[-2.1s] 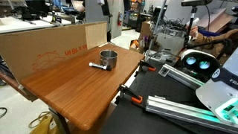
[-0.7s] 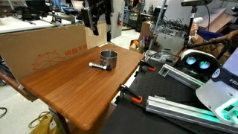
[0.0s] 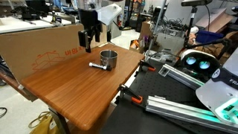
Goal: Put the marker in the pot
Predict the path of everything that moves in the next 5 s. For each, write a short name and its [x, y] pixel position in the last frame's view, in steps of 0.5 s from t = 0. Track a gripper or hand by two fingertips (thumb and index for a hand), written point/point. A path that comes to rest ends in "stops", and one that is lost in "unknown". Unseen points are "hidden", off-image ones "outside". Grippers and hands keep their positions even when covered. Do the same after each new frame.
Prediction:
white marker with black cap: [100, 67] [100, 67] [100, 67] [100, 67] [100, 67] [100, 67] [100, 67] [99, 67] [98, 68] [94, 71] [88, 71]
operator's hand: [192, 32]/[196, 35] [191, 38]/[194, 40] [191, 41]/[194, 43] [191, 42]/[194, 44] [192, 42]/[195, 44] [193, 42]/[197, 45] [196, 44]/[200, 47] [197, 43]/[201, 45] [198, 39]/[202, 41] [200, 32]/[205, 35] [200, 23]/[205, 27]
gripper: [97, 41]/[89, 51] [96, 51]/[88, 60] [99, 57]/[92, 65] [95, 61]/[90, 67] [93, 62]/[92, 65] [92, 63]/[91, 66] [91, 65]/[90, 67] [90, 65]/[89, 68] [89, 66]/[88, 69] [84, 69]/[83, 72] [76, 69]/[75, 72]

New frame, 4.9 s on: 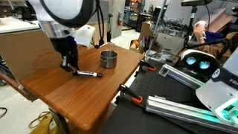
white marker with black cap: [88, 74] [88, 63] [88, 53] [101, 43] [105, 41] [108, 41] [109, 41] [106, 48] [104, 55] [107, 56] [107, 56]
operator's hand: [199, 25]/[205, 29] [202, 17]/[206, 21] [204, 9]/[208, 13] [204, 10]/[208, 14] [203, 14]/[207, 18] [201, 18]/[205, 22] [199, 23]/[203, 26] [198, 26]/[202, 30] [198, 28]/[202, 31] [198, 25]/[202, 29] [204, 16]/[207, 20]
gripper: [77, 71]/[76, 74] [75, 61]/[73, 64] [77, 46]/[75, 48] [92, 32]/[89, 34] [100, 30]/[97, 31] [103, 28]/[101, 28] [105, 30]/[102, 31] [101, 39]/[98, 40] [99, 45]/[96, 47] [103, 42]/[94, 46] [106, 38]/[95, 42]

